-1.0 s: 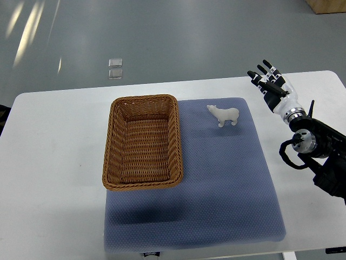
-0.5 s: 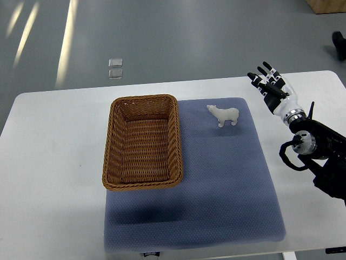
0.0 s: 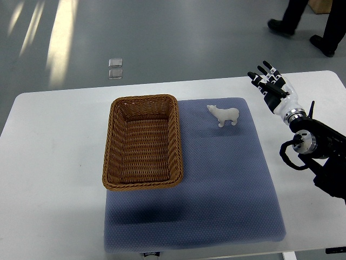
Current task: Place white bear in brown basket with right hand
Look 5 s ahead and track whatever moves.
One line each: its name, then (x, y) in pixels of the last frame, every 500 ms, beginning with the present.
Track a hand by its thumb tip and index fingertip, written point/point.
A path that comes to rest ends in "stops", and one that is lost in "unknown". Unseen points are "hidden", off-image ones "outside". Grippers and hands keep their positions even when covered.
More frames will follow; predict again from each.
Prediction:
white toy bear: (224, 115) (224, 115) (224, 115) (224, 115) (224, 115) (224, 115) (224, 115) (224, 115) (225, 115) (206, 103) (182, 86)
white and black robot hand: (252, 82)/(249, 74) (253, 81)/(249, 72) (242, 85)/(245, 67) (231, 90)/(241, 62) (230, 102)/(233, 71) (231, 116)/(224, 84) (231, 128)/(217, 96) (230, 127)/(218, 102) (229, 126)/(219, 107) (210, 112)/(200, 95) (185, 96)/(176, 78)

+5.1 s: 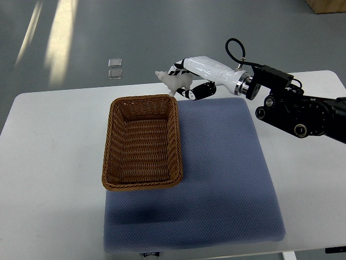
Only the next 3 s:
white toy bear: (175, 82) (145, 114) (142, 147) (141, 144) stops
white and black robot hand: (178, 91)/(169, 73) (154, 118)/(137, 98) (155, 134)/(128, 105) (174, 99)/(164, 65) (223, 69)/(223, 46) (254, 70)/(245, 61) (252, 73)/(244, 65)

